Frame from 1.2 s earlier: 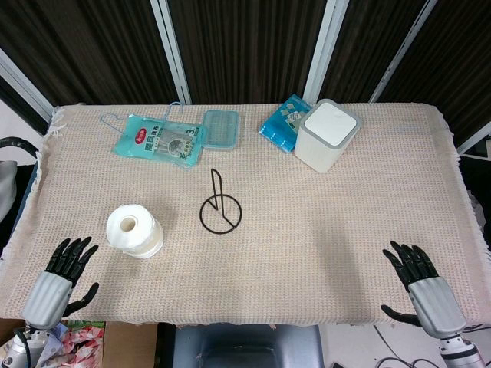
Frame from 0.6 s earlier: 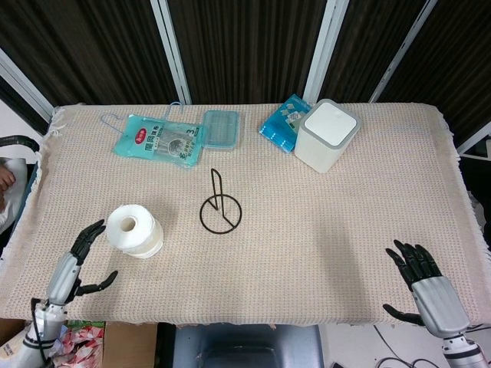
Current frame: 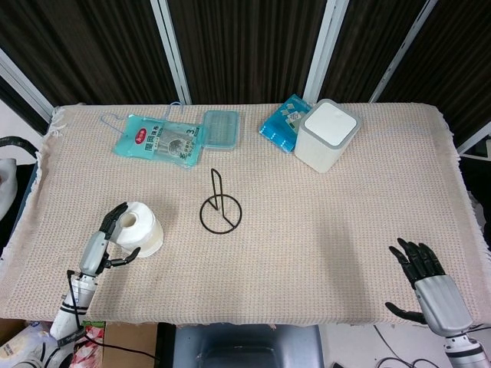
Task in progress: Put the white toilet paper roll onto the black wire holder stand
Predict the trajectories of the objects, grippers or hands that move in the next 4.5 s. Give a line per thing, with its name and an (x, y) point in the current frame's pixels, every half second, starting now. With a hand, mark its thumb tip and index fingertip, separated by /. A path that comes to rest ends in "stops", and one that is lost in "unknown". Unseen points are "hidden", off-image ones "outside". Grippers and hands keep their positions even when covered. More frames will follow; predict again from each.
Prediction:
white toilet paper roll: (137, 229) (134, 226) (133, 209) (150, 172) (187, 147) (200, 153) (208, 159) (211, 164) (212, 175) (219, 207)
left robot hand: (139, 248)/(127, 206) (135, 239)/(122, 200) (133, 225)/(122, 185) (151, 194)/(136, 147) (191, 169)/(178, 122) (205, 174)/(196, 128) (213, 181)/(206, 135) (216, 185)/(209, 138) (215, 190)/(206, 139) (210, 202)/(206, 153)
right robot hand: (387, 304)/(390, 248) (387, 305)/(389, 249) (387, 308)/(389, 251) (389, 307)/(392, 249) (393, 304)/(398, 246) (394, 304)/(399, 246) (395, 305)/(400, 246) stops

